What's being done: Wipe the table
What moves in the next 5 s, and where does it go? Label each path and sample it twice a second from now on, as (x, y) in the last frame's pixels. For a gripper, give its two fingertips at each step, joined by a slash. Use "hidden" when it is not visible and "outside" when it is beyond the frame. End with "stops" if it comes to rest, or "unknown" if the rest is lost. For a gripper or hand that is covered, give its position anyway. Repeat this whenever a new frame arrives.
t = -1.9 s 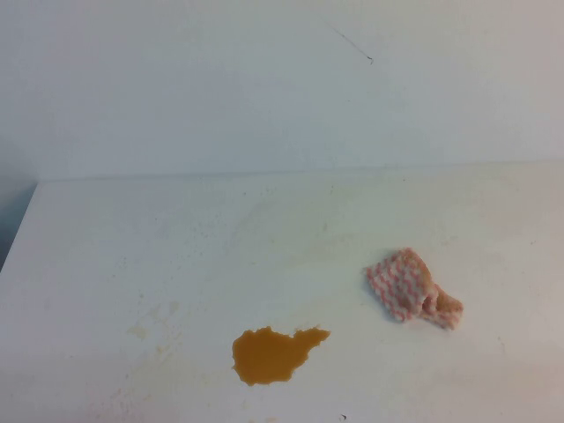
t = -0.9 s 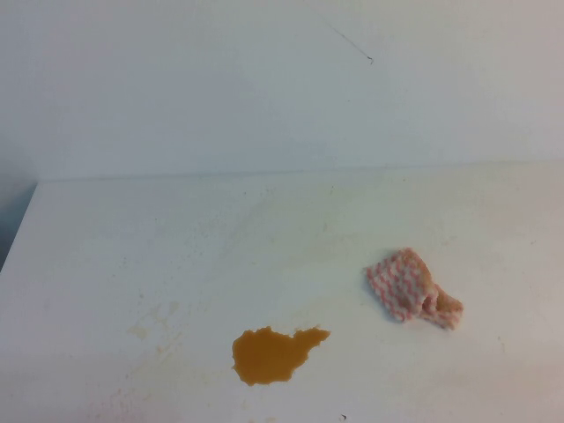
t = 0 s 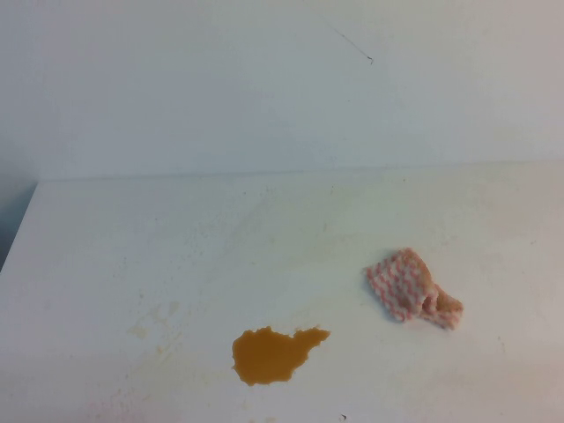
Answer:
pink and white patterned cloth: (412, 289) (412, 289) (412, 289) (412, 289) (412, 289) (412, 289) (412, 289) (412, 290) (412, 291) (412, 293) (394, 290)
black robot gripper: outside outside outside outside outside outside outside (508, 212)/(513, 240) (458, 242)/(473, 268) (409, 273)/(433, 296) (369, 270)/(392, 294)

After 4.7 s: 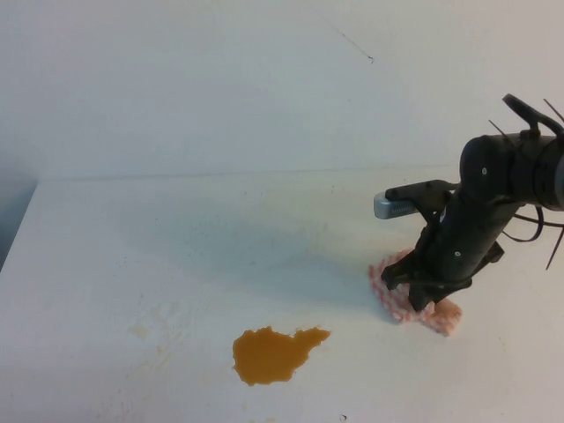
pink and white patterned cloth: (412, 293) (382, 287) (353, 292) (329, 312) (305, 332) (307, 328) (349, 286) (392, 244) (407, 246) (405, 278) (404, 291)
black robot gripper: (389, 285)/(417, 307) (357, 260)/(376, 286) (332, 257)/(351, 283) (319, 285)/(348, 305) (306, 314)/(346, 328) (309, 315)/(356, 323) (336, 275)/(386, 279) (363, 235)/(415, 235) (399, 204)/(458, 199) (441, 179)/(511, 170) outside

